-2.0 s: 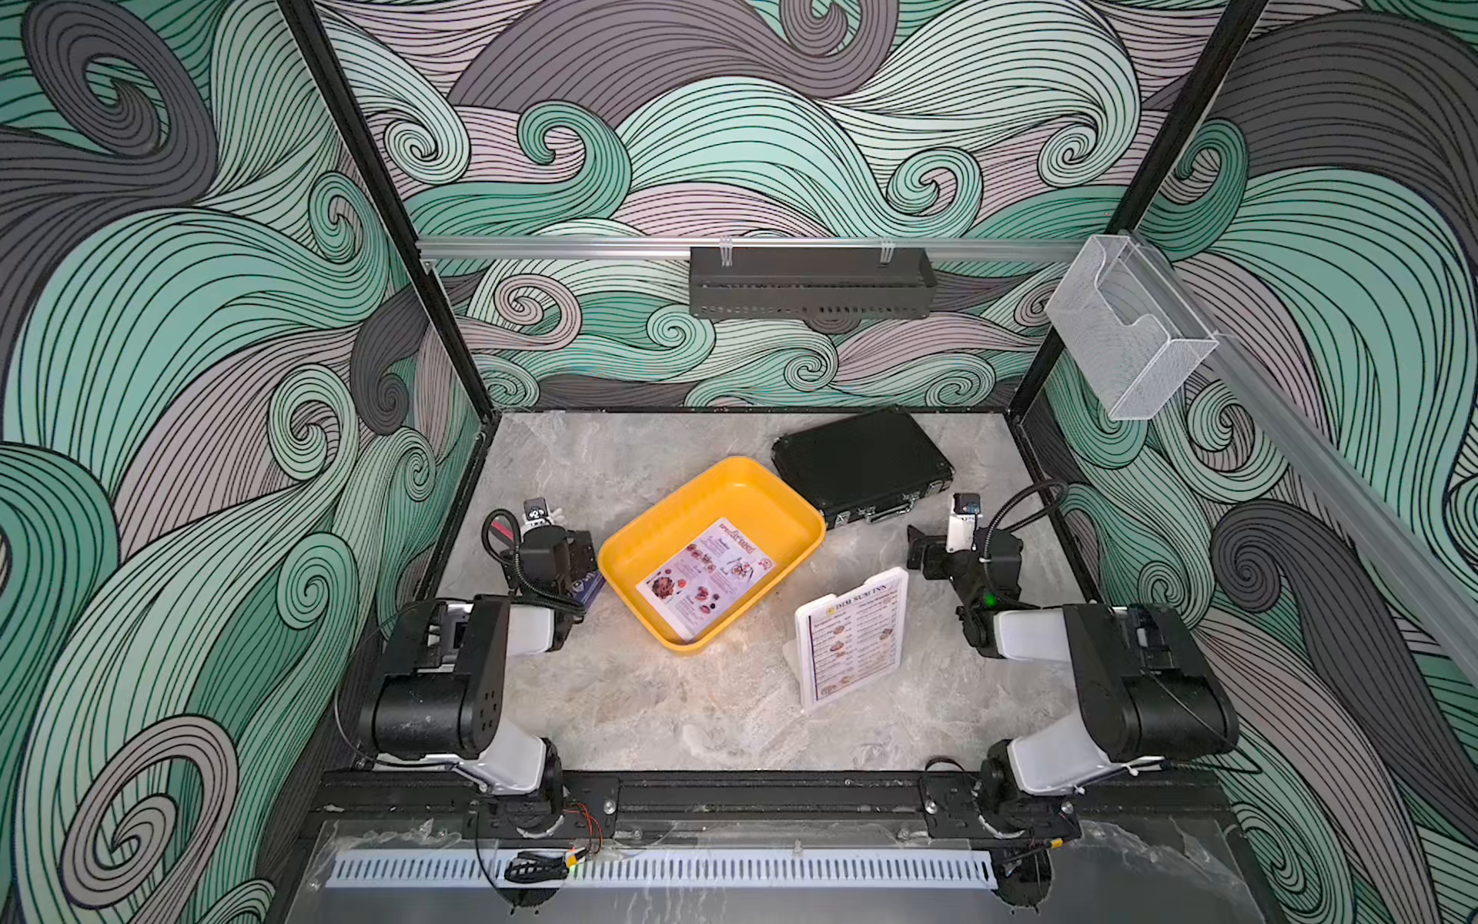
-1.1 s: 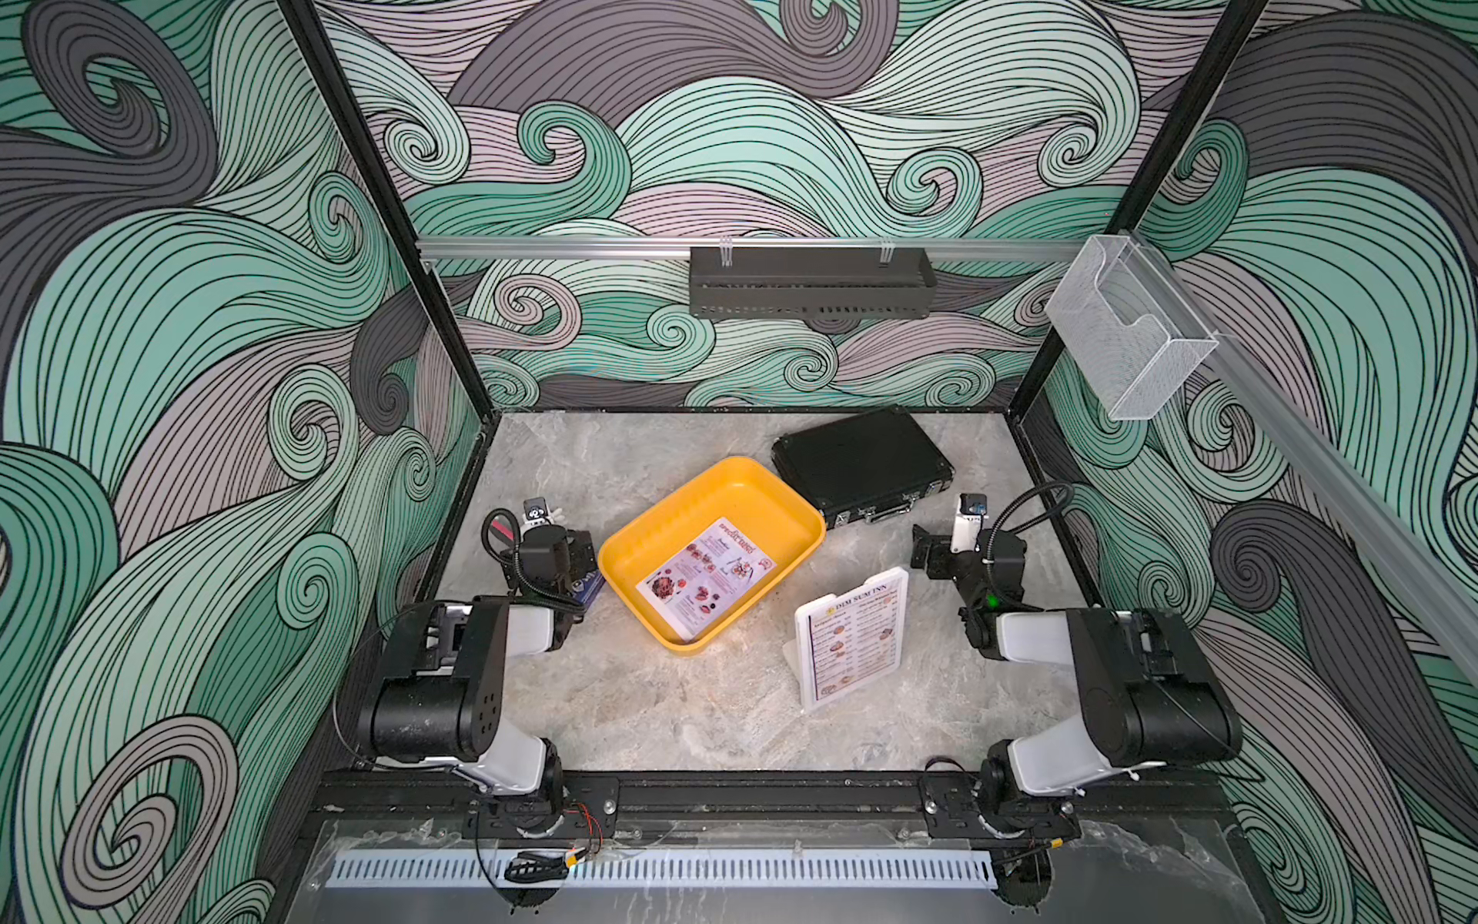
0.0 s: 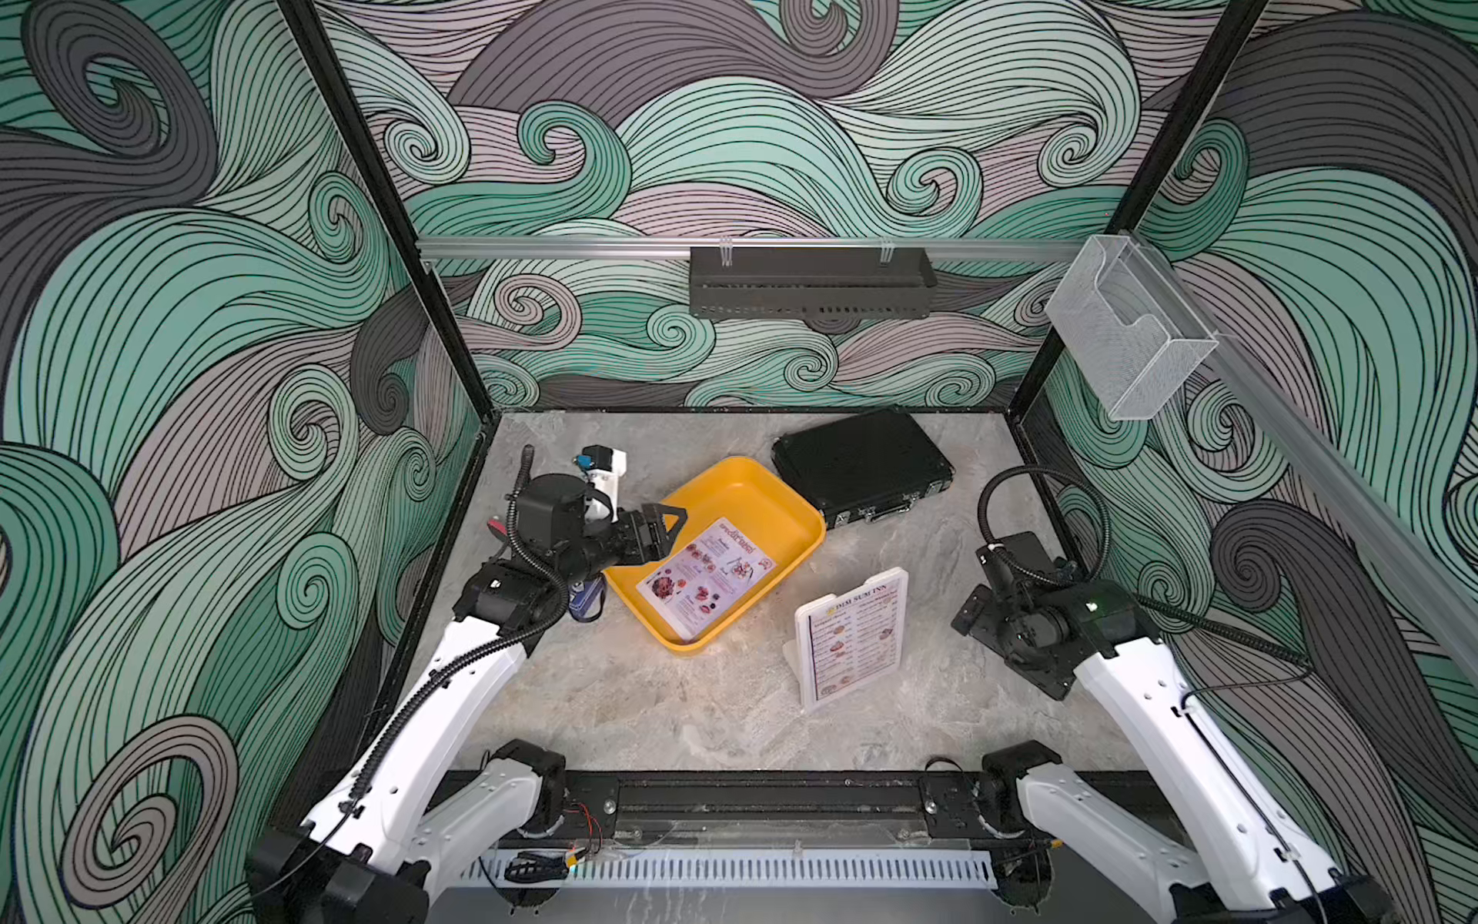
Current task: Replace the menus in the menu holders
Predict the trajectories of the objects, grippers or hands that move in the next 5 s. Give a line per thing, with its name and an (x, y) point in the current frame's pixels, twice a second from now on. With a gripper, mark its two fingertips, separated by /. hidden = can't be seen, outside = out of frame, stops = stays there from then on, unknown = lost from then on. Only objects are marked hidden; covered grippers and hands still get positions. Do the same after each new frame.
robot's left gripper: (645, 518)/(683, 515) (732, 548)/(767, 551) (786, 551)/(808, 551) (824, 555)/(842, 551) (838, 570)/(857, 569) (847, 570)/(860, 570) (856, 576)/(858, 576) (860, 579)/(862, 579) (865, 581)/(871, 581) (871, 577)/(875, 577) (838, 569)/(855, 570)
robot's right gripper: (972, 624)/(1037, 669) (899, 624)/(951, 654) (864, 582)/(908, 604) (887, 592)/(929, 608) (889, 605)/(928, 619) (888, 608)/(926, 621) (886, 609)/(923, 622) (873, 608)/(910, 621) (864, 605)/(900, 617) stops

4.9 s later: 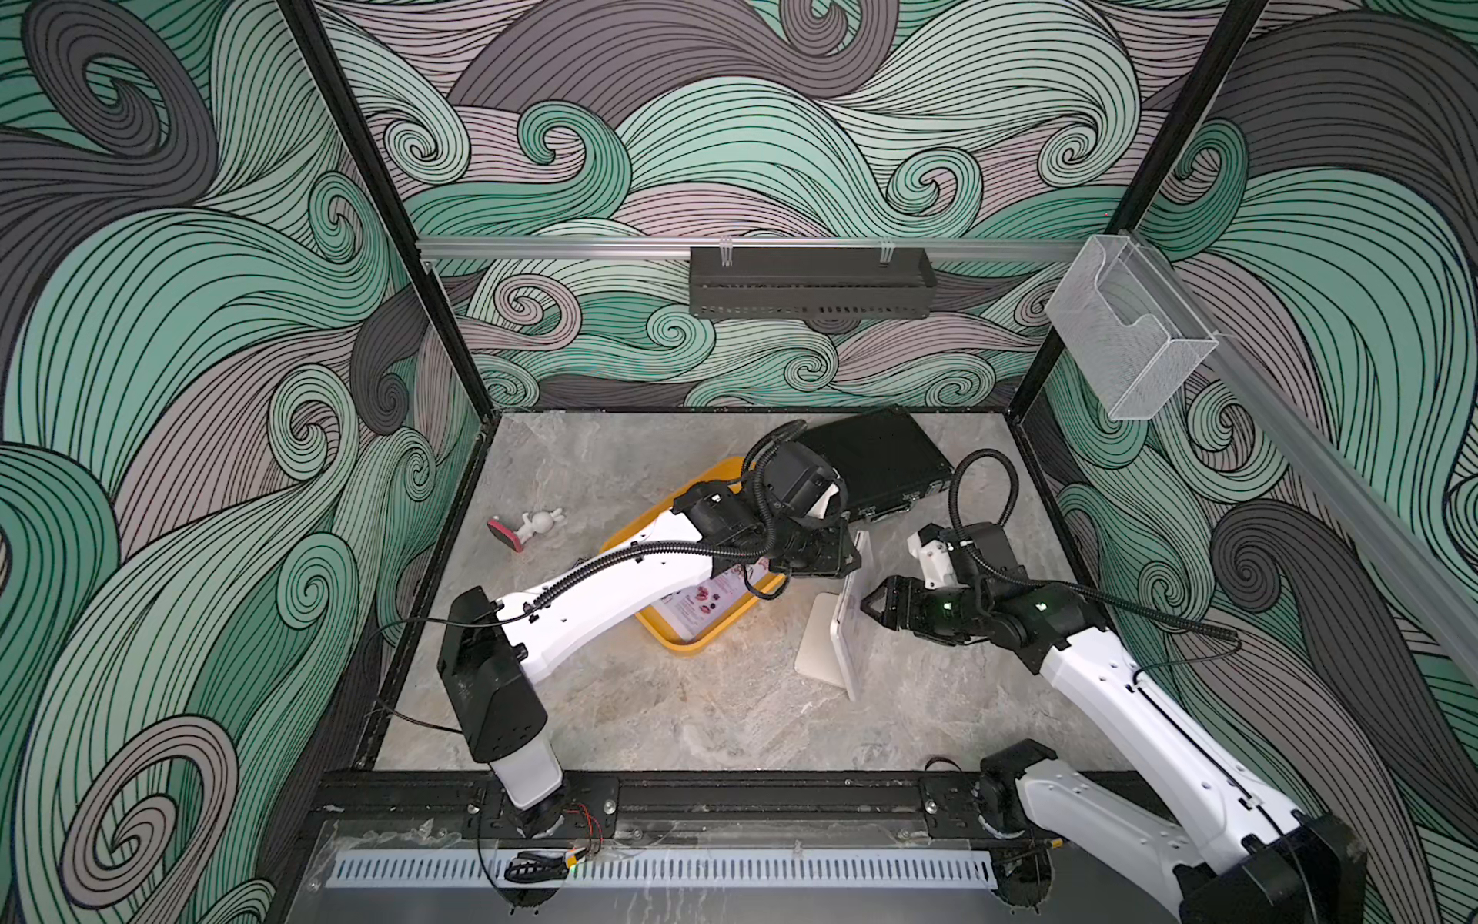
dim sum menu sheet: (852, 612) (852, 611) (854, 598) (834, 536) hidden (764, 732) (758, 720) (751, 694) stops
robot's left gripper: (841, 565)/(860, 565) (847, 576)/(852, 576) (854, 564)/(856, 564) (804, 497)/(806, 498) (722, 551)/(724, 553) (735, 703)/(736, 704) (762, 660)/(763, 661) (751, 628)/(752, 630) (750, 616)/(751, 619) (741, 574)/(754, 604) (610, 568)/(652, 553)
robot's right gripper: (862, 606)/(898, 617) (863, 608)/(899, 618) (867, 606)/(905, 617) (895, 569)/(940, 569) (907, 554)/(956, 545) (903, 554)/(953, 544) (903, 555)/(953, 545) (904, 561)/(954, 551) (904, 561)/(954, 551) (903, 560)/(951, 551) (794, 527)/(837, 508)

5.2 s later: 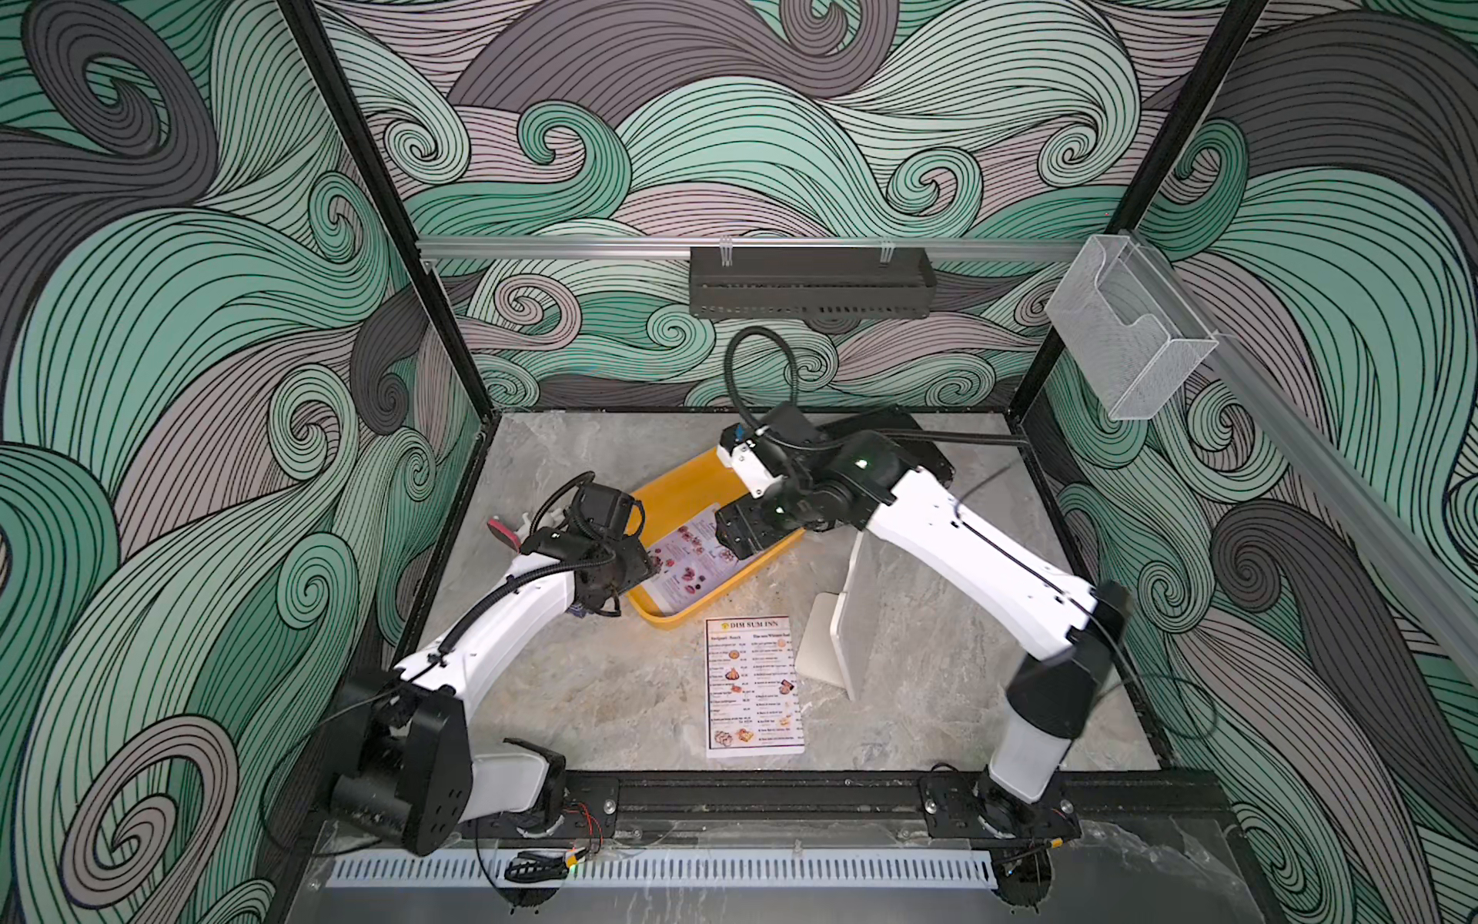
yellow plastic tray: (702, 534) (702, 541) (702, 550) (701, 555) (700, 557) (703, 557) (704, 557) (702, 558) (691, 564) stops
robot's left gripper: (607, 591)/(644, 567) (626, 601)/(631, 598) (617, 610)/(621, 607) (618, 608)/(626, 602) (614, 602)/(635, 589) (600, 607)/(627, 589) (597, 608)/(628, 587) (603, 606)/(639, 581) (593, 612)/(630, 585) stops
robot's right gripper: (722, 536)/(769, 509) (686, 536)/(731, 516) (688, 550)/(739, 532) (696, 559)/(746, 544) (674, 572)/(722, 560) (674, 569)/(724, 557) (703, 547)/(754, 534) (691, 559)/(741, 549) (671, 568)/(719, 559) (682, 570)/(727, 555) (692, 568)/(741, 553)

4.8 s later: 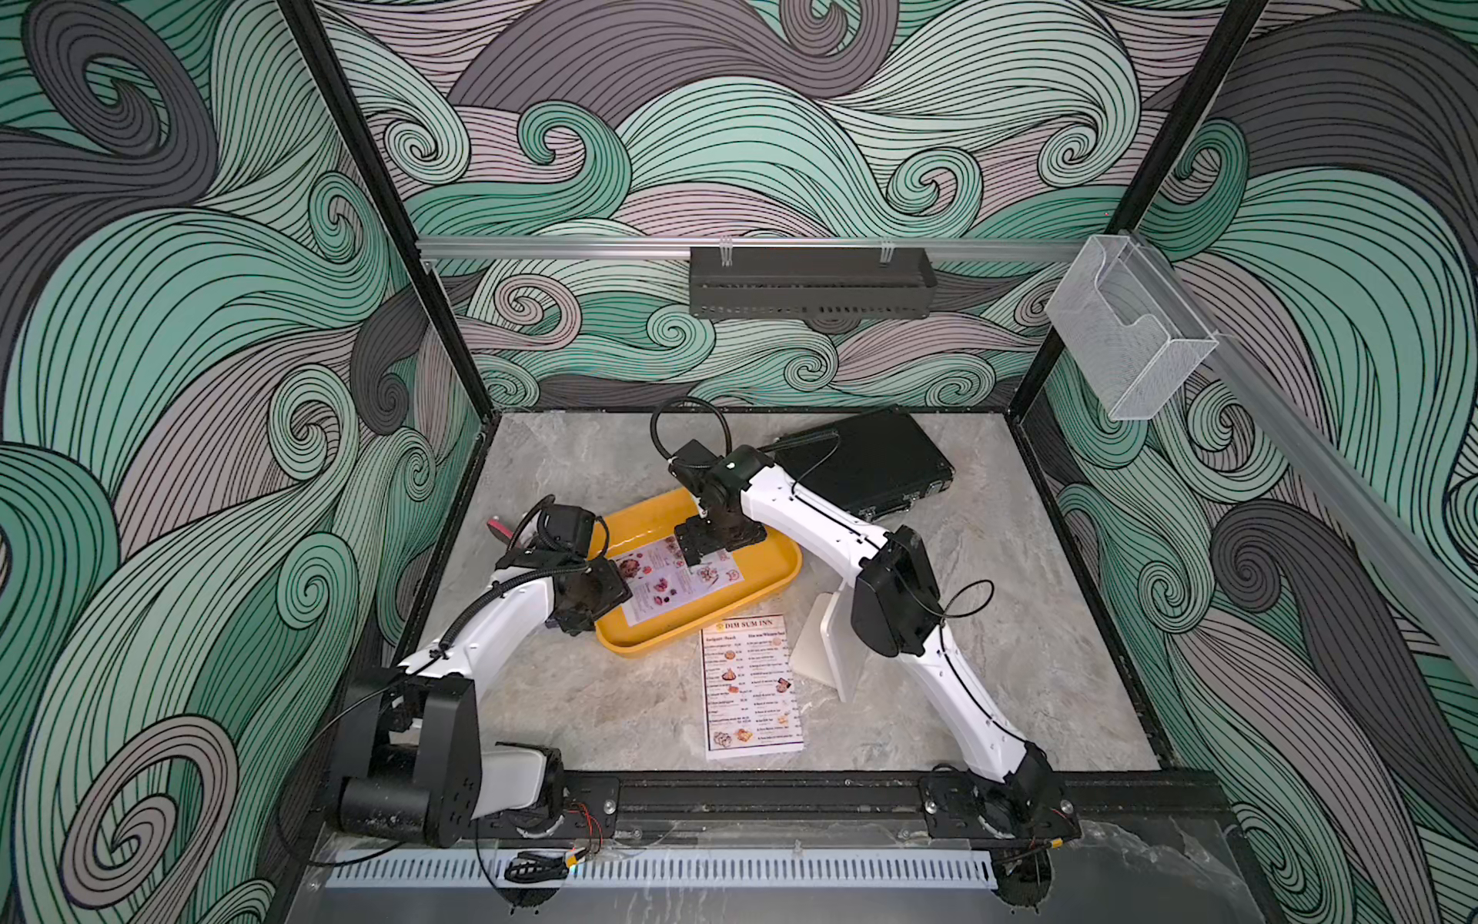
pink special menu sheet: (677, 575) (674, 575) (649, 584) (635, 582) (628, 584) (629, 565) (608, 517) (637, 467) (678, 461) stops
robot's left gripper: (596, 617)/(627, 594) (604, 613)/(635, 591) (604, 609)/(639, 584) (583, 605)/(617, 583) (591, 585)/(607, 575) (596, 582)/(598, 581) (604, 501)/(605, 500) (637, 444)/(637, 442) (681, 436)/(681, 435) stops
robot's right gripper: (693, 558)/(740, 542) (681, 573)/(730, 560) (653, 582)/(701, 573) (635, 581)/(681, 577) (627, 583)/(672, 581) (626, 581)/(672, 578) (675, 482)/(727, 480) (724, 501)/(754, 543) (724, 437)/(711, 499) (716, 434)/(700, 476) (712, 449)/(709, 458)

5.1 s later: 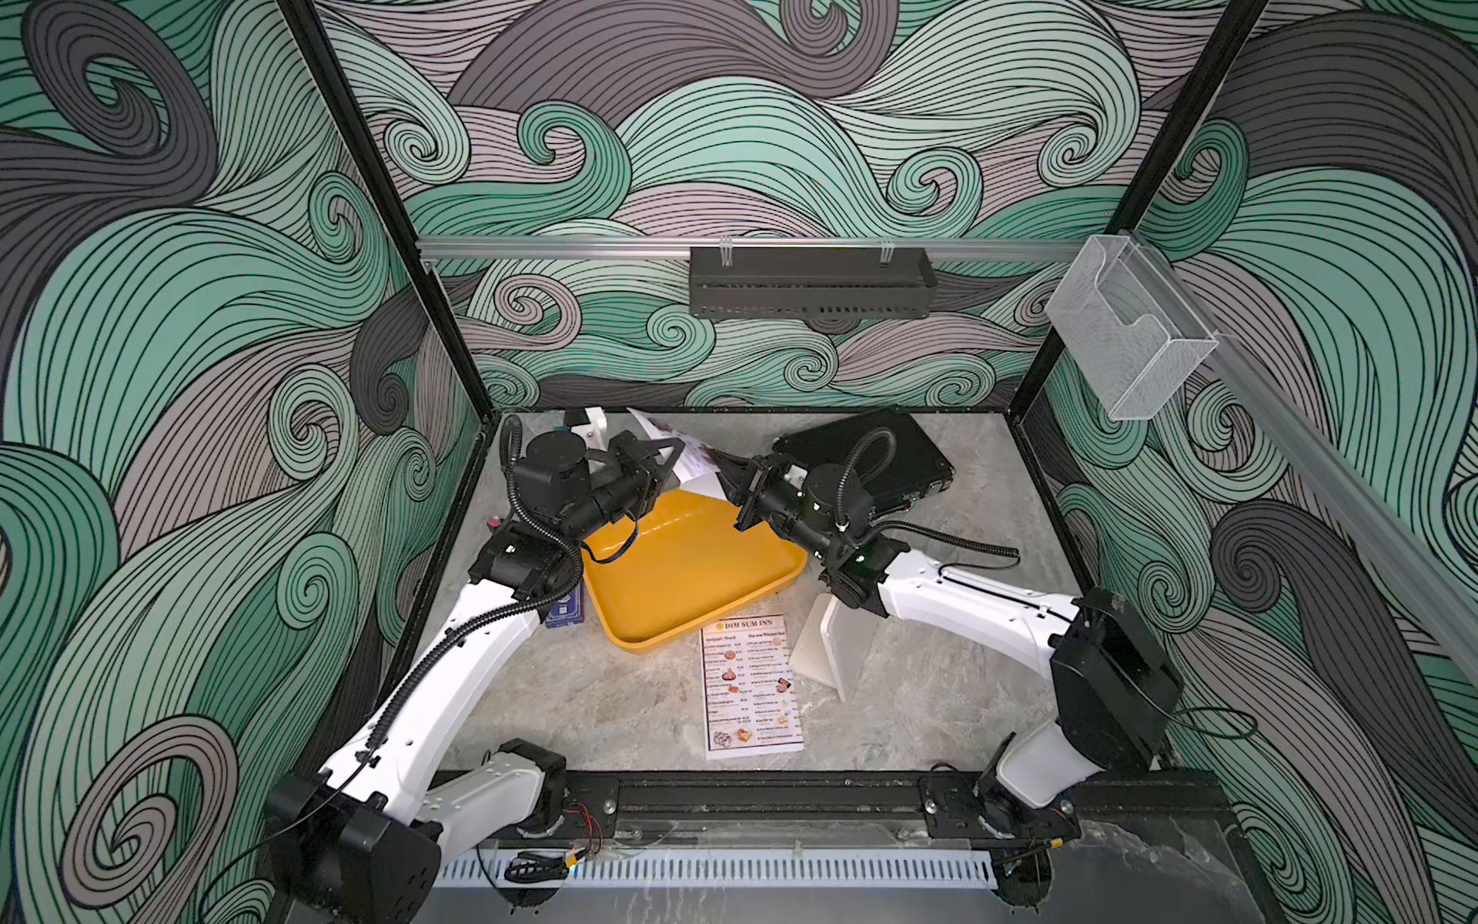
pink special menu sheet: (686, 457) (704, 448) (727, 501) (749, 513) (749, 513) (744, 513) (739, 511) (727, 527) (718, 538) (707, 533) (718, 543)
robot's left gripper: (681, 446)/(681, 444) (608, 503)/(624, 479) (627, 520)/(665, 507) (694, 520)/(711, 512) (711, 523)/(718, 516) (715, 521)/(717, 518) (716, 520)/(716, 520) (715, 518)/(717, 518) (717, 531)/(718, 531) (706, 526)/(708, 526) (720, 538)/(722, 539)
robot's right gripper: (711, 452)/(710, 453) (727, 434)/(727, 435) (748, 488)/(748, 488) (776, 502)/(776, 501) (774, 496)/(773, 496) (770, 500)/(770, 500) (765, 497)/(765, 498) (847, 485)/(878, 493) (859, 640)/(893, 628) (836, 662)/(861, 652) (818, 631)/(847, 621)

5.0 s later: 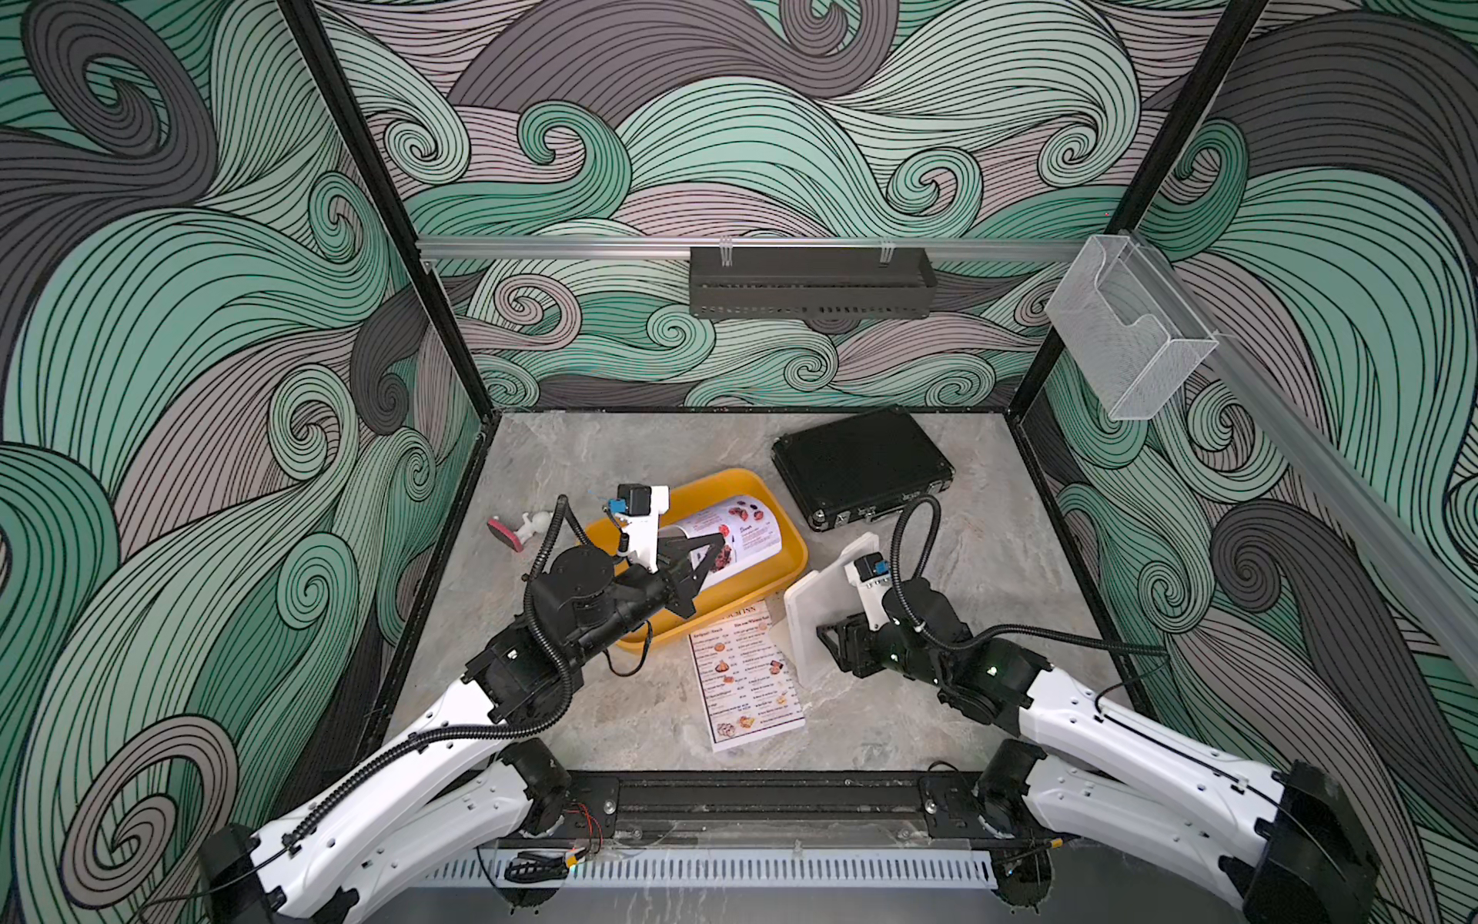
pink special menu sheet: (718, 543) (751, 554) (760, 554) (762, 566) (753, 566) (751, 569) stops
robot's left gripper: (720, 538)/(722, 539) (748, 556)/(750, 557) (759, 558)/(760, 559) (760, 564)/(762, 565) (751, 562)/(752, 563) (746, 562)/(747, 562) stops
robot's right gripper: (818, 631)/(847, 621) (855, 630)/(886, 615) stops

